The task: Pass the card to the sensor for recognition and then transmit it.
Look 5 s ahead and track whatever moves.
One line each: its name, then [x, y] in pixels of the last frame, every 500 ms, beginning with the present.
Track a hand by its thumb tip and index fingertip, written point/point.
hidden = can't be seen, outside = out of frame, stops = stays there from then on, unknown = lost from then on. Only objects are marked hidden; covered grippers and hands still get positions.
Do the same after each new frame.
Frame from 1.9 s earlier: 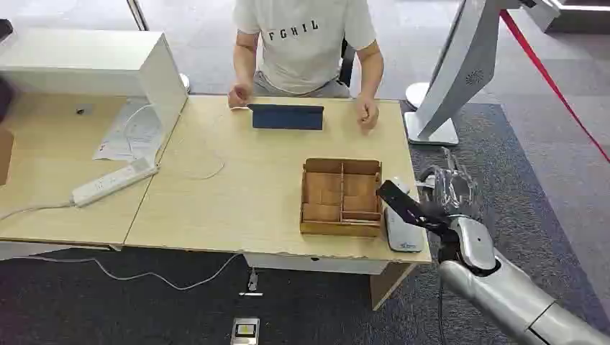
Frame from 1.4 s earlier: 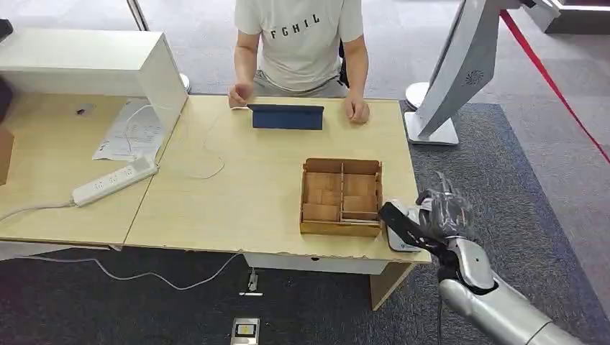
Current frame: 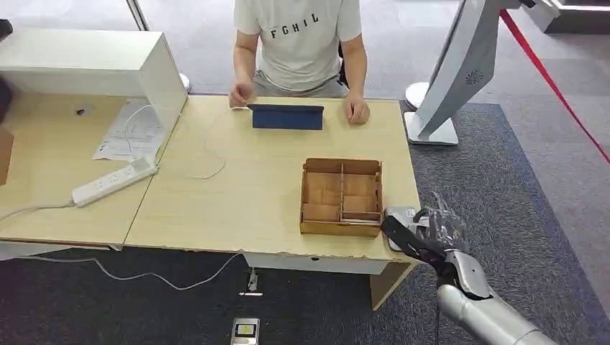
white card: [403, 216] [401, 217] [398, 218] [398, 218] [403, 206] [407, 171] [400, 151] [383, 151] [374, 149] [364, 144] [355, 129]
robot hand: [414, 223]/[416, 217] [406, 224]/[406, 217] [400, 225]/[398, 218] [399, 224]/[398, 217] [404, 210]/[402, 202] [406, 176]/[403, 166] [399, 156]/[395, 146] [382, 157]/[377, 146] [373, 155]/[368, 145] [362, 159]/[360, 139] [358, 166]/[361, 125]
human hand on the right: [348, 116]/[353, 122] [347, 116]/[353, 122] [347, 116]/[353, 122] [347, 116]/[353, 122] [347, 116]/[353, 122] [346, 116]/[352, 122] [346, 115]/[351, 121] [348, 110]/[348, 120] [357, 118]/[347, 131] [361, 133]/[347, 140] [356, 121]/[348, 122]

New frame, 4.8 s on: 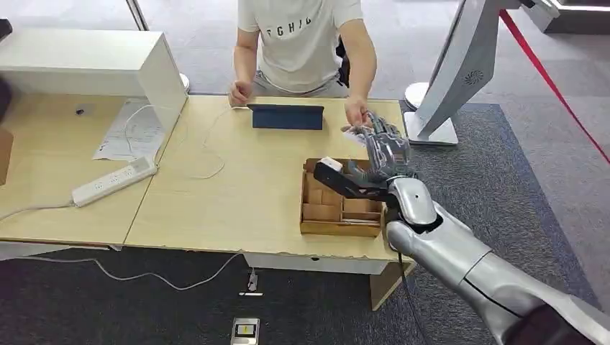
white card: [356, 136] [352, 118] hidden hidden hidden hidden hidden hidden hidden hidden hidden
robot hand: [351, 165]/[356, 131] [368, 167]/[367, 118] [376, 193]/[375, 133] [378, 234]/[382, 167] [378, 254]/[383, 186] [375, 240]/[376, 183] [370, 242]/[371, 185] [366, 244]/[366, 188] [361, 246]/[360, 191] [357, 249]/[353, 195] [354, 249]/[347, 197]
human hand on the right: [357, 129]/[343, 130] [354, 109]/[355, 111] [349, 103]/[356, 108] [342, 107]/[350, 116] [338, 110]/[347, 121] stops

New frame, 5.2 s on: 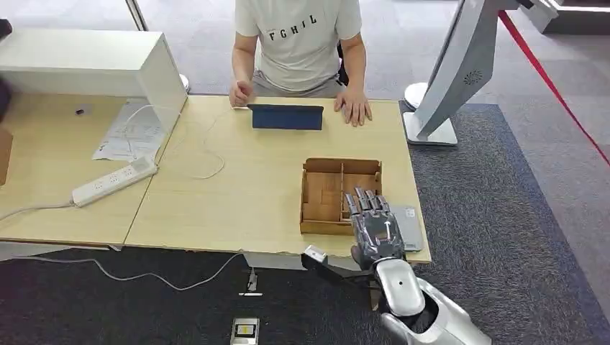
brown card: [360, 220] [360, 220] [360, 220] [360, 220] [360, 220] [360, 220] [362, 221] [355, 206] [347, 192] [348, 157] [354, 146]
robot hand: [354, 247]/[347, 194] [354, 251]/[346, 199] [354, 254]/[346, 202] [357, 248]/[352, 197] [356, 244]/[348, 197] [364, 232]/[361, 210] [364, 229]/[361, 209] [355, 210]/[353, 191] [346, 191]/[344, 173] [347, 158]/[341, 134] [352, 148]/[349, 120]
human hand on the right: [336, 110]/[347, 122] [336, 110]/[347, 122] [336, 110]/[347, 122] [336, 110]/[347, 122] [336, 110]/[347, 122] [336, 110]/[347, 122] [336, 110]/[347, 122] [336, 110]/[347, 122] [336, 110]/[347, 122] [340, 102]/[349, 114] [349, 117]/[356, 133]

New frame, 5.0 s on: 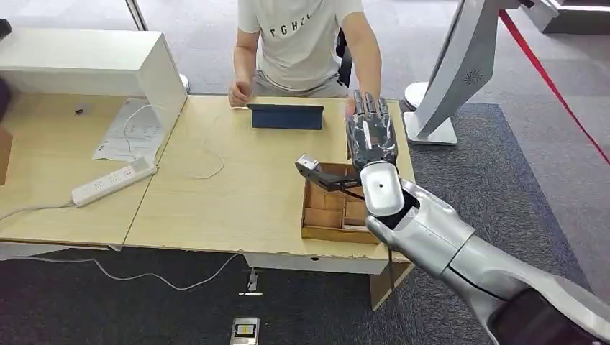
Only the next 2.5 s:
brown card: [354, 146] [356, 145] hidden [370, 93] [361, 110] [356, 112]
robot hand: [352, 148]/[349, 120] [354, 147]/[350, 121] [353, 141]/[356, 124] [382, 151]/[396, 95] [553, 173]/[604, 168] outside
human hand on the right: [349, 117]/[356, 133] [354, 126]/[360, 138] [364, 118]/[371, 129] [373, 87]/[369, 97] [364, 105]/[363, 113] [359, 108]/[362, 117]

